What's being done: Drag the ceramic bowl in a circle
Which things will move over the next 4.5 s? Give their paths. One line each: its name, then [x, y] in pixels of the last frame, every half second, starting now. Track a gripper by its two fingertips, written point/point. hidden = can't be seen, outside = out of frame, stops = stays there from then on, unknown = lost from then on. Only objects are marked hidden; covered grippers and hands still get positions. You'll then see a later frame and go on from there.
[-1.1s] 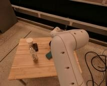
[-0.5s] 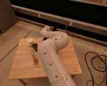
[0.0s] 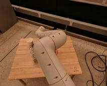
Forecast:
orange ceramic bowl: [52, 52] hidden hidden hidden hidden hidden [54, 53] stops
robot's right gripper: [50, 44]/[51, 44] [53, 51]/[53, 50] [54, 51]/[54, 51] [55, 49]/[56, 49] [57, 47]/[57, 47] [59, 45]/[59, 45] [58, 42]/[58, 42] [54, 42]/[54, 42] [51, 42]/[57, 42] [50, 42]/[58, 42]

